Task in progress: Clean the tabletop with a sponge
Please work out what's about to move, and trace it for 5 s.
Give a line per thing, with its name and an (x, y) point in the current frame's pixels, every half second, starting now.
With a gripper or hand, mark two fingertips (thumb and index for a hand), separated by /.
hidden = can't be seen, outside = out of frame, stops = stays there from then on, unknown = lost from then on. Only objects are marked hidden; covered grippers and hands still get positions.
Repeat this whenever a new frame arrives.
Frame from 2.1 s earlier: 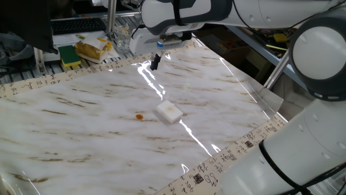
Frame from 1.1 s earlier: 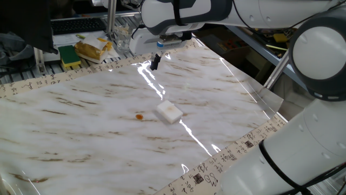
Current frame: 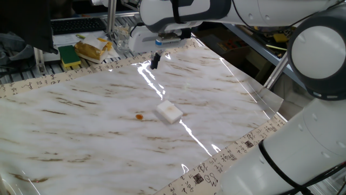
robot gripper: (152, 68)/(155, 68) (151, 61)/(154, 60) (150, 60)/(154, 59) (150, 60)/(154, 59) (150, 60)/(154, 60) (149, 62)/(153, 62) (148, 68)/(151, 68) (148, 77)/(151, 76) (148, 86)/(151, 84) (149, 88)/(151, 88) (149, 88)/(151, 88)

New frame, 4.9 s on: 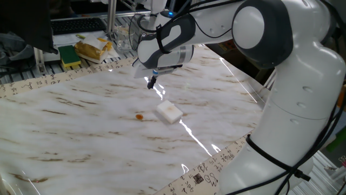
robot gripper: (149, 88)/(151, 88) (149, 89)/(152, 88) (150, 90)/(153, 90) (154, 96)/(157, 96) (156, 99)/(160, 98) (159, 102)/(164, 100) (161, 105)/(167, 102) (163, 108)/(170, 104) (159, 109)/(174, 103) (158, 110)/(175, 102) (163, 111)/(179, 103)

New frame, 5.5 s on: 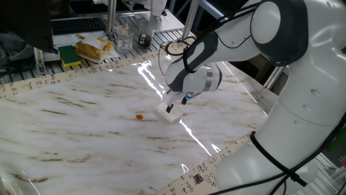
robot gripper: (168, 112)/(183, 103) (166, 112)/(182, 104) (165, 113)/(181, 105) (164, 115)/(180, 106) (164, 115)/(180, 107) (164, 115)/(180, 107) (164, 115)/(180, 107) (163, 115)/(181, 108) stops

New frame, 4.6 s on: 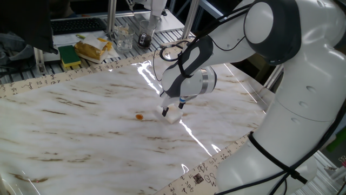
white sponge: (170, 113) (170, 113) (170, 113) (170, 113) (170, 113) (170, 113) (167, 113) (160, 115) (157, 114) (148, 111) (143, 112)
robot gripper: (164, 115)/(180, 108) (163, 117)/(178, 109) (162, 118)/(178, 109) (164, 116)/(176, 110) (167, 114)/(174, 110) (168, 114)/(173, 111) (166, 114)/(171, 111) (158, 116)/(163, 113) (155, 115)/(160, 113) (147, 112)/(151, 110) (142, 113)/(146, 111)

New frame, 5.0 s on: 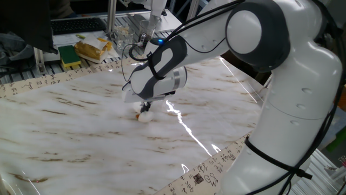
white sponge: (143, 112) (140, 111) (138, 113) (137, 114) (134, 115) (134, 115) (134, 115) (138, 113) (141, 111) (151, 108) (161, 103)
robot gripper: (142, 113)/(146, 111) (138, 112)/(143, 111) (136, 114)/(141, 113) (135, 115)/(140, 113) (131, 116)/(137, 115) (131, 116)/(137, 115) (131, 116)/(137, 115) (136, 113)/(141, 112) (139, 112)/(144, 111) (150, 109)/(155, 107) (159, 104)/(164, 101)

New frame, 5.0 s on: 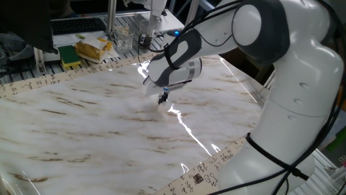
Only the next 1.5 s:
human hand: outside outside (64, 8)/(62, 14) (81, 12)/(80, 18)

